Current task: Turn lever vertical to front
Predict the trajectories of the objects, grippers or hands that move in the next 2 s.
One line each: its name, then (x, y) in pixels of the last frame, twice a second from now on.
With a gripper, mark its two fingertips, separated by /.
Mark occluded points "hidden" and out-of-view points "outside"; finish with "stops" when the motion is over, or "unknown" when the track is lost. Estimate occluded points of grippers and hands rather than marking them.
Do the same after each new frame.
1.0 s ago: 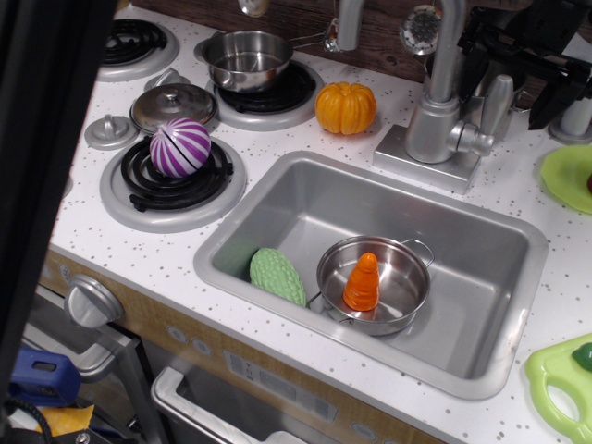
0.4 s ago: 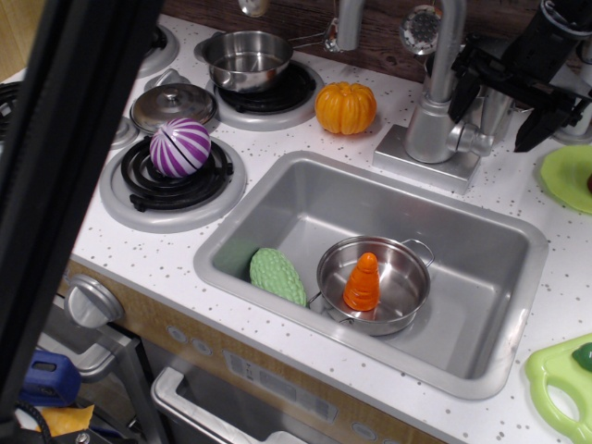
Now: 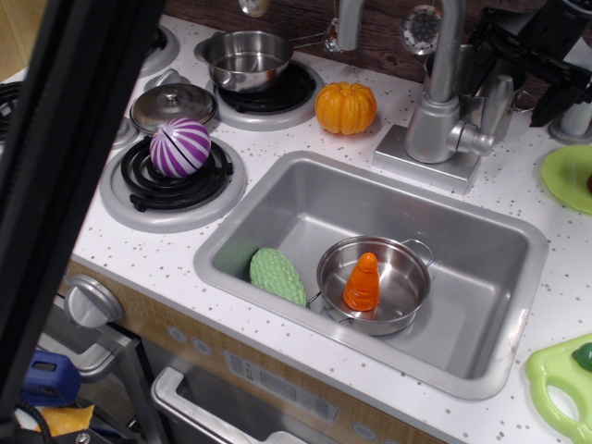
silver faucet lever: (490, 116) (490, 116) (490, 116) (487, 123) (483, 133)
black gripper: (468, 93)/(532, 126) (470, 94)/(530, 126) (477, 100)/(512, 117) (474, 113)/(507, 126) (469, 132)/(504, 140)

